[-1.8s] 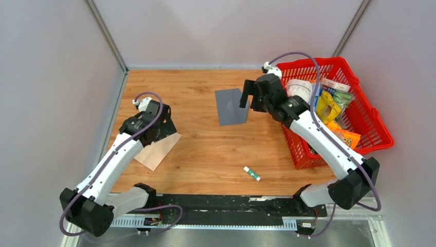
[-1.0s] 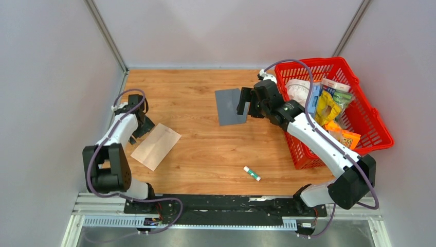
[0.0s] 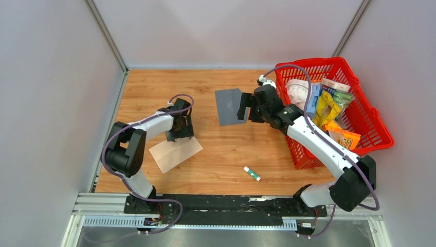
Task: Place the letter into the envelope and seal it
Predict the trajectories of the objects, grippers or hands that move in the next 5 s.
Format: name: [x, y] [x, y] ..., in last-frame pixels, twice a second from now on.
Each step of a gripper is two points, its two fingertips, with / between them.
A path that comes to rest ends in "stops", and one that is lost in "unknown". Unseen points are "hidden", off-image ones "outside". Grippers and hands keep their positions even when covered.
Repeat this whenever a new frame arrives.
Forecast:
cream paper letter: [175, 152] [186, 154] [190, 155] [191, 155] [192, 154] [193, 152] [192, 151] [190, 150] [191, 150] [193, 149] [196, 148]
robot's left gripper: [176, 141]/[190, 138] [180, 140]/[196, 137] [159, 168]/[173, 160] [157, 168]/[171, 159] [160, 167]/[173, 158] [168, 161]/[178, 155] [170, 147]/[173, 146] [161, 145]/[170, 142] [163, 157]/[173, 153] [171, 151]/[179, 148] [176, 141]/[183, 139]
robot's right gripper: [238, 114]/[258, 116] [233, 122]/[252, 123] [206, 144]/[223, 139] [194, 149]/[210, 140] [196, 150]/[212, 140] [196, 149]/[213, 140] [196, 149]/[212, 142] [197, 146]/[214, 143] [201, 144]/[217, 141] stops

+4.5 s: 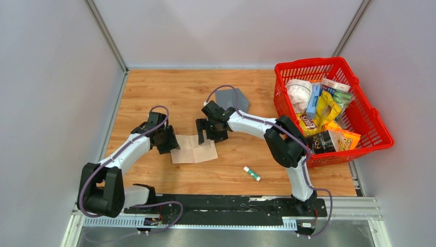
cream paper letter: [193, 149] [196, 148] [201, 148] [207, 147] stops
robot's left gripper: [172, 151]/[179, 148] [177, 142]/[184, 139] [193, 142]/[200, 140] [202, 142]/[208, 140] [202, 143]/[214, 141] [206, 145]/[215, 144] [205, 146]/[214, 145] [188, 144]/[198, 143] [194, 146]/[202, 145] [197, 147]/[205, 146] [197, 152]/[204, 151]
robot's right gripper: [200, 143]/[216, 141] [202, 142]/[215, 142] [203, 141]/[216, 141] [210, 139]/[222, 141] [219, 137]/[233, 141] [221, 132]/[235, 136] [216, 137]/[230, 140] [214, 140]/[228, 142] [213, 141]/[226, 144] [212, 142]/[223, 144] [212, 141]/[222, 144]

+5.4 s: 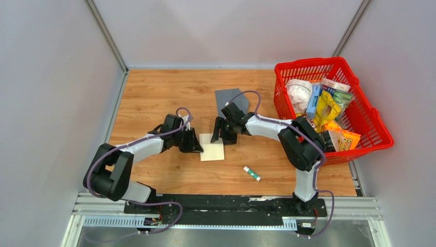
cream paper letter: [212, 147] [212, 148] [213, 149] [214, 151] [215, 152] [216, 155] [216, 160] [216, 160] [214, 146] [213, 120] [207, 114]
robot's left gripper: [201, 151]/[203, 150] [203, 146]/[203, 146] [203, 148]/[204, 148] [205, 140]/[205, 140] [206, 140]/[206, 140] [207, 156]/[207, 156] [207, 156]/[207, 156] [208, 152]/[208, 152] [197, 131]/[205, 137] [194, 127]/[203, 128] [198, 120]/[203, 119]
robot's right gripper: [212, 141]/[222, 144] [211, 141]/[222, 144] [211, 141]/[222, 144] [217, 136]/[230, 137] [227, 128]/[241, 119] [211, 163]/[218, 147] [212, 165]/[215, 155] [213, 162]/[213, 160] [214, 147]/[214, 147] [210, 117]/[210, 117] [205, 112]/[205, 112]

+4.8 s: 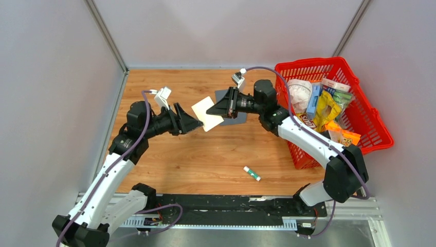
cream paper letter: [208, 114] [205, 114] [204, 116] [200, 119] [195, 126] [195, 126] [196, 125] [196, 124] [196, 123] [198, 123] [207, 113]
robot's left gripper: [195, 123]/[202, 122] [201, 118]/[204, 117] [202, 117]/[202, 117] [197, 120]/[197, 120] [192, 128]/[192, 128] [193, 127]/[193, 127] [193, 126]/[193, 126] [193, 126]/[193, 126] [193, 125]/[193, 125] [195, 124]/[195, 124] [205, 112]/[205, 112]
robot's right gripper: [206, 112]/[206, 112] [204, 112]/[204, 112] [203, 113]/[204, 114] [224, 106]/[237, 110] [240, 107]/[253, 110] [239, 104]/[252, 107] [239, 103]/[252, 106] [238, 101]/[249, 105] [242, 103]/[244, 104] [244, 102]/[244, 102] [227, 95]/[227, 95]

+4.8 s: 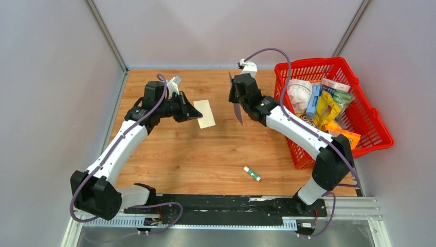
cream paper letter: [204, 114] [212, 111] [213, 111] [216, 113] [216, 116] [213, 120] [210, 124] [210, 124] [212, 124] hidden hidden
grey envelope: [236, 100] [226, 109] [222, 113] [221, 116] [220, 119] [219, 123] [219, 126] stops
robot's left gripper: [202, 115]/[202, 115] [211, 110]/[211, 110] [211, 111]/[211, 111] [212, 114]/[212, 114] [212, 120]/[212, 120] [212, 121]/[212, 121] [207, 125]/[207, 125] [208, 125]/[208, 125] [208, 125]/[208, 125] stops
robot's right gripper: [232, 91]/[232, 91] [224, 102]/[224, 102] [218, 107]/[218, 107] [212, 112]/[212, 112] [216, 117]/[216, 117] [212, 116]/[212, 116] [213, 118]/[213, 118] [211, 120]/[211, 120] [210, 121]/[210, 121] [208, 123]/[208, 123] [206, 121]/[206, 121]

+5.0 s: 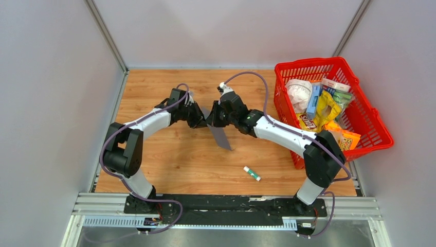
cream paper letter: hidden hidden [199, 130] [203, 142] stops
grey envelope: [217, 128] [213, 124] [201, 132] [204, 144] stops
robot's left gripper: [211, 125]/[211, 125] [204, 124]/[209, 121] [187, 126]/[192, 123] [189, 141]/[189, 141] [190, 143]/[190, 143] [190, 142]/[190, 142] [189, 141]/[189, 141] [191, 151]/[191, 151] stops
robot's right gripper: [206, 121]/[206, 121] [205, 116]/[206, 116] [205, 119]/[205, 119] [218, 141]/[227, 142] [211, 125]/[215, 125] [211, 130]/[213, 130] [211, 131]/[213, 131] [211, 131]/[212, 131] [209, 131]/[210, 131] stops

